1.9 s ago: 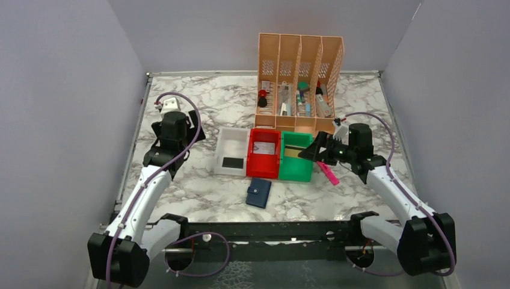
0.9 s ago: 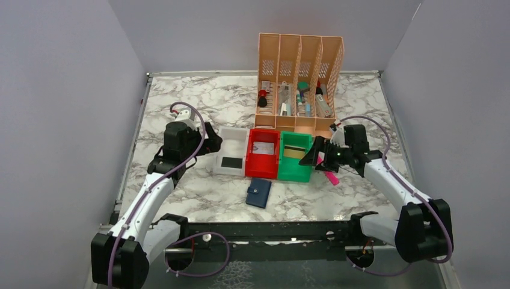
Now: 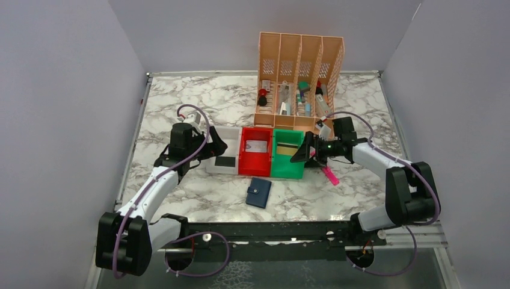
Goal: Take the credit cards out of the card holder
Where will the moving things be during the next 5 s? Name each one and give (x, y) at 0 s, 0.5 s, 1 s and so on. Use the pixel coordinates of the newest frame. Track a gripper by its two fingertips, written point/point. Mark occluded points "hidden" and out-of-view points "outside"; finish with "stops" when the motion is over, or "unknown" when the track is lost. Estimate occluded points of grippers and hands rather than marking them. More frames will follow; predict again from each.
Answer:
orange desk organizer: (298, 84) (298, 84) (298, 85) (302, 84) (311, 83) (327, 86) (329, 87) (330, 87) (337, 86) (349, 84) (355, 83)
robot's left gripper: (208, 149)/(227, 145) (207, 150)/(226, 145) (207, 151)/(225, 146) (207, 152)/(225, 147) (207, 153)/(225, 148) (207, 155)/(225, 150) (206, 156)/(225, 150) (202, 153)/(221, 147) (200, 154)/(219, 147) stops
robot's right gripper: (291, 160)/(302, 165) (291, 150)/(305, 155) (307, 108)/(327, 114) (320, 104)/(340, 110) (351, 107)/(369, 117) (367, 115)/(383, 129) (325, 95)/(343, 104) (259, 116)/(276, 114) (271, 105)/(291, 104) (294, 98)/(315, 100) (291, 114)/(311, 116)

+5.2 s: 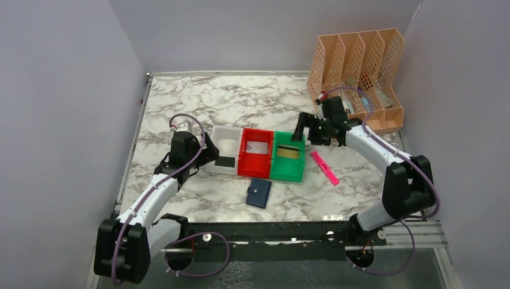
red bin: (256, 153) (255, 151) (255, 147) (257, 141) stops
green bin: (288, 156) (287, 152) (288, 147) (289, 141) (288, 138) stops
pink plastic strip: (324, 168) (324, 168) (324, 168) (324, 168) (326, 167) (336, 166) (348, 168) stops
robot's left gripper: (198, 157)/(217, 150) (202, 155)/(220, 148) (212, 151)/(229, 145) (204, 149)/(222, 142) (196, 151)/(215, 144) (196, 154)/(215, 146) (201, 159)/(220, 152) (206, 155)/(225, 149) (210, 151)/(228, 146) (204, 150)/(223, 144) (220, 162)/(242, 162)
robot's right gripper: (292, 139)/(311, 143) (289, 159)/(306, 164) (282, 135)/(297, 139) (297, 147)/(315, 151) (298, 156)/(315, 161) (313, 154)/(333, 163) (317, 148)/(336, 157) (291, 137)/(305, 141) (290, 148)/(303, 149) (295, 152)/(310, 154) (296, 179)/(308, 183)

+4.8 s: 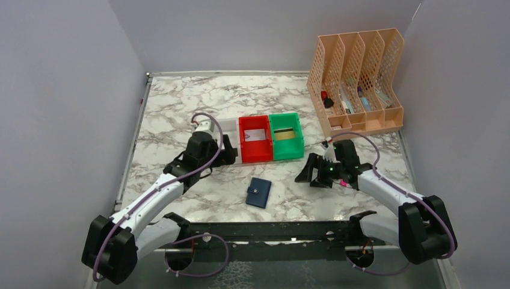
white bin: (225, 141) (225, 141) (225, 141) (225, 141) (222, 143) (227, 152) (227, 154) (226, 151) (227, 148) stops
red bin: (256, 139) (256, 139) (256, 139) (256, 139) (254, 142) (259, 153) (259, 153) (259, 148) (258, 144) stops
green bin: (286, 137) (286, 137) (286, 137) (286, 137) (285, 141) (291, 153) (291, 152) (290, 145) (289, 140) stops
robot's left gripper: (214, 155)/(234, 152) (223, 166)/(243, 166) (209, 153)/(232, 150) (201, 142)/(223, 138) (209, 151)/(225, 150) (215, 162)/(229, 162) (212, 157)/(232, 156) (214, 152)/(231, 151) (208, 150)/(230, 148) (234, 171)/(253, 176) (248, 186)/(262, 191)
robot's right gripper: (296, 179)/(309, 184) (286, 185)/(297, 188) (285, 175)/(298, 179) (290, 151)/(309, 155) (282, 142)/(301, 143) (289, 169)/(305, 170) (288, 161)/(307, 163) (289, 153)/(307, 154) (293, 149)/(313, 151) (285, 189)/(297, 194) (283, 192)/(292, 196)

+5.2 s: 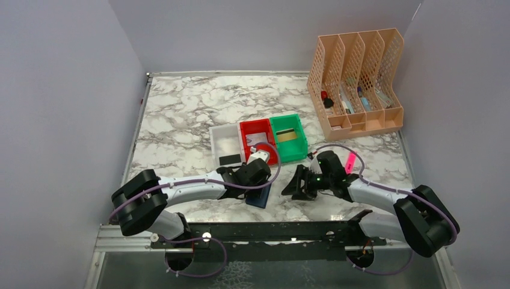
navy card holder: (258, 192) (259, 193) (259, 195) (259, 197) (257, 196) (258, 197) (258, 197) (258, 197) (255, 194) (253, 181) (262, 189)
robot's left gripper: (250, 186)/(260, 190) (252, 185)/(259, 188) (252, 187)/(258, 189) (250, 187)/(254, 188) (244, 187)/(249, 188) (238, 188)/(250, 191) (239, 190)/(244, 191) (236, 194)/(240, 195) (241, 187)/(241, 187) (247, 176)/(247, 176) (258, 180)/(258, 180)
robot's right gripper: (282, 193)/(291, 197) (278, 196)/(286, 200) (270, 192)/(279, 195) (264, 190)/(275, 192) (263, 189)/(274, 189) (263, 189)/(275, 189) (263, 189)/(275, 189) (264, 189)/(275, 189) (264, 189)/(276, 190) (274, 184)/(289, 185) (277, 187)/(290, 189)

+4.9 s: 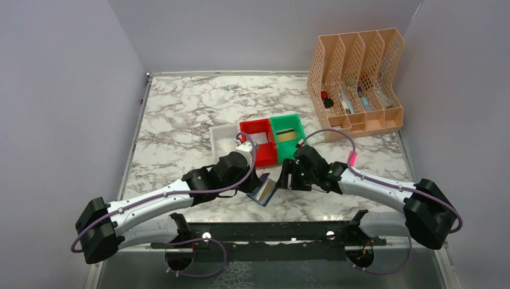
robot's left gripper: (260, 181)/(260, 181) (243, 180)/(243, 180) (231, 183)/(231, 183) (227, 190)/(227, 190) (227, 192)/(227, 192) (229, 190)/(229, 190) (227, 189)/(234, 188) (231, 174)/(245, 173) (241, 170)/(249, 169) (245, 184)/(249, 183) (245, 185)/(246, 185)
robot's right gripper: (277, 185)/(291, 187) (273, 189)/(284, 191) (266, 191)/(275, 192) (263, 184)/(267, 184) (255, 190)/(261, 190) (246, 192)/(252, 191) (244, 195)/(250, 194) (243, 195)/(250, 194) (244, 195)/(249, 194) (244, 195)/(249, 194) (251, 191)/(258, 190)

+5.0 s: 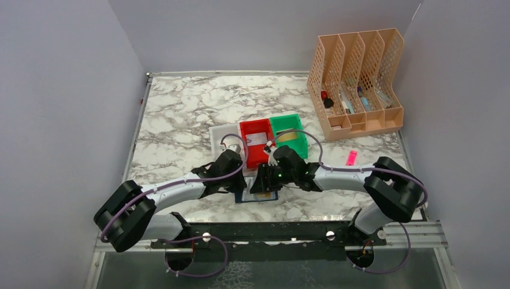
robot's left gripper: (245, 185)/(246, 185) (242, 183)/(247, 183) (252, 167)/(259, 167) (253, 185)/(255, 185) (254, 184)/(257, 184) (255, 184)/(258, 183) (256, 184)/(258, 183) (256, 184)/(258, 183) (256, 184)/(258, 183) (256, 184)/(256, 184) (251, 186)/(251, 186)
robot's right gripper: (251, 191)/(258, 190) (256, 186)/(261, 185) (258, 186)/(261, 186) (262, 184)/(265, 184) (262, 183)/(266, 183) (265, 185)/(270, 185) (269, 190)/(275, 190) (269, 189)/(273, 188) (266, 191)/(270, 190) stops

